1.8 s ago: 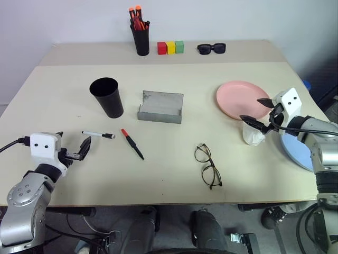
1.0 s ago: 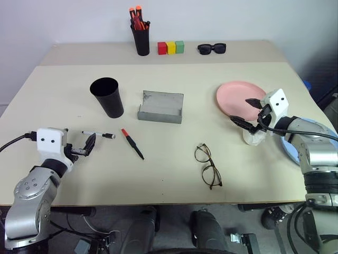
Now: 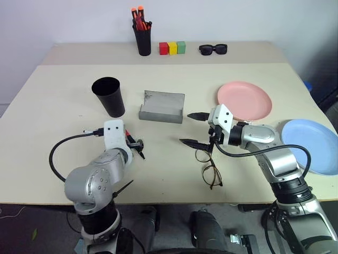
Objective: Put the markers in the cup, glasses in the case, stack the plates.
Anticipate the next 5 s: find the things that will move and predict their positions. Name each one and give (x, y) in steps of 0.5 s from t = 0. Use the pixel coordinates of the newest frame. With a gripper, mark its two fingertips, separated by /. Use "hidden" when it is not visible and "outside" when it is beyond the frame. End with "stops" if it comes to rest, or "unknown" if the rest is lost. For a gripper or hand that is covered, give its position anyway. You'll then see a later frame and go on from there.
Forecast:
black marker with red cap: (133, 144) (127, 141) (125, 103) (93, 55) (90, 56) (93, 68) (94, 78) (95, 79) (95, 80) (96, 80) (98, 80)
left gripper: (113, 140)/(137, 141) (123, 140)/(127, 140) (122, 98)/(126, 98) (92, 57)/(95, 56) (83, 53)/(93, 52) (79, 60)/(97, 57) (73, 63)/(100, 62) (89, 72)/(100, 74) (96, 77)/(101, 80) stops
right gripper: (186, 115)/(179, 140) (189, 122)/(181, 147) (186, 118)/(178, 142) (164, 93)/(151, 118) (158, 89)/(144, 114) (156, 90)/(141, 115) (154, 91)/(138, 115) stops

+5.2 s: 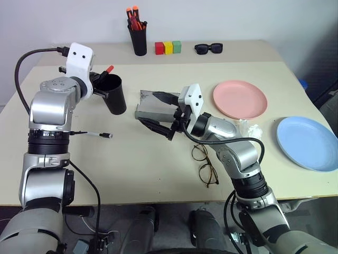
black marker with red cap: (99, 80) (99, 82) (98, 82) (97, 83) (93, 67) (85, 32) (90, 40) (100, 60) (117, 90) (119, 94) (119, 94)
left gripper: (98, 75)/(101, 79) (100, 74)/(103, 78) (100, 73)/(104, 77) (100, 75)/(103, 77) (94, 61)/(98, 62) (83, 31)/(87, 31) (87, 39)/(91, 39) (88, 48)/(99, 48) (81, 51)/(109, 51) (44, 80)/(70, 71) (58, 120)/(80, 104)
right gripper: (152, 93)/(137, 117) (152, 94)/(137, 118) (151, 94)/(136, 119) (151, 95)/(136, 119) (150, 95)/(136, 120) (150, 96)/(136, 120) (150, 95)/(136, 120) (151, 95)/(136, 119) (151, 95)/(136, 119) (162, 94)/(149, 118) (168, 98)/(158, 123)

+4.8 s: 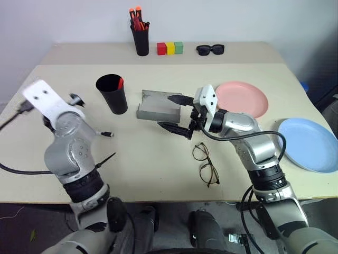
white marker with black cap: (98, 135) (98, 135) (98, 135) (98, 135) hidden (84, 32) (90, 44) hidden hidden hidden hidden
left gripper: (47, 113)/(71, 95) (73, 132)/(92, 118) (87, 140)/(101, 128) (92, 137)/(97, 132) (88, 127)/(91, 125) (85, 64)/(88, 63) (90, 44)/(94, 44) (92, 52)/(112, 51) (124, 79)/(143, 85) (148, 104)/(156, 116) (154, 117)/(156, 122)
right gripper: (167, 97)/(157, 122) (169, 100)/(160, 125) (170, 101)/(161, 126) (169, 101)/(160, 126) (169, 101)/(160, 126) (173, 87)/(159, 109) (175, 81)/(159, 102) (175, 84)/(160, 104) (189, 96)/(177, 119) (206, 111)/(196, 134) (212, 116)/(202, 138)

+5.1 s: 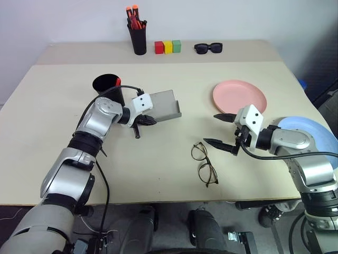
gray glasses case: (157, 108) (160, 129) (158, 133) stops
tortoiseshell eyeglasses: (207, 165) (207, 165) (207, 165) (207, 165) (205, 165) (204, 160) (197, 138) (156, 125) (157, 136) (158, 138) (158, 140)
left gripper: (155, 120)/(157, 123) (154, 139)/(155, 144) (153, 126)/(156, 141) (149, 153)/(154, 170) (148, 160)/(154, 177) (146, 159)/(152, 175) (131, 153)/(139, 167) (123, 152)/(132, 165) (121, 147)/(130, 158) (128, 119)/(133, 125) (140, 96)/(142, 98)
right gripper: (213, 116)/(203, 139) (212, 123)/(201, 146) (215, 143)/(205, 158) (209, 155)/(204, 161) (206, 158)/(203, 161) (204, 154)/(203, 156) (197, 135)/(196, 138) (158, 122)/(157, 125) (161, 131)/(159, 135) (168, 119)/(165, 133) (180, 114)/(174, 134)

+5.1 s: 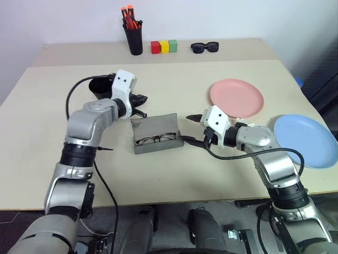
gray glasses case: (160, 133) (160, 138) (165, 153) (166, 155) (168, 160) (170, 161) stops
tortoiseshell eyeglasses: (158, 140) (159, 145) (166, 161) (166, 162) (166, 162) hidden hidden hidden hidden hidden hidden
pink plate: (241, 99) (241, 99) (241, 99) (241, 99) (241, 99) (241, 99) (241, 99) (238, 95) (238, 98) (233, 99) (231, 99)
left gripper: (146, 96)/(147, 98) (153, 116)/(155, 119) (153, 133)/(154, 135) (150, 140)/(151, 142) (161, 148)/(162, 150) (166, 149)/(167, 151) (162, 146)/(163, 148) (165, 142)/(166, 144) (185, 138)/(186, 140) (188, 137)/(189, 139) (176, 138)/(177, 140)
right gripper: (185, 117)/(178, 137) (204, 106)/(193, 124) (215, 100)/(203, 115) (212, 106)/(201, 122) (207, 121)/(200, 140) (218, 107)/(209, 123) (227, 107)/(222, 113) (231, 103)/(229, 106) (287, 114)/(285, 117) (248, 105)/(234, 122) (224, 106)/(220, 113)

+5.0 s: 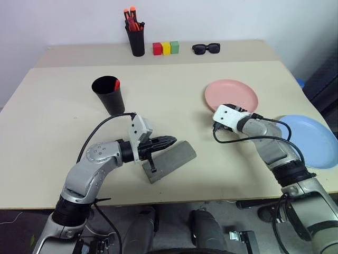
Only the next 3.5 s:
pink plate: (231, 99) (256, 84) (311, 120) (316, 140) (313, 141) stops
crumpled white tissue: hidden (252, 132) (252, 132) (252, 133) (253, 133) (272, 138) (291, 142) (303, 145)
left gripper: (176, 138)/(177, 140) (175, 138)/(176, 140) (197, 145)/(198, 147) (199, 147)/(200, 149) (197, 148)/(198, 150) (182, 142)/(183, 143) (167, 135)/(168, 137) (144, 133)/(145, 135)
right gripper: (224, 106)/(220, 113) (247, 101)/(244, 104) (303, 135)/(301, 138) (294, 140)/(285, 148) (257, 129)/(246, 141) (266, 117)/(251, 131) (274, 105)/(256, 120) (264, 94)/(246, 111)

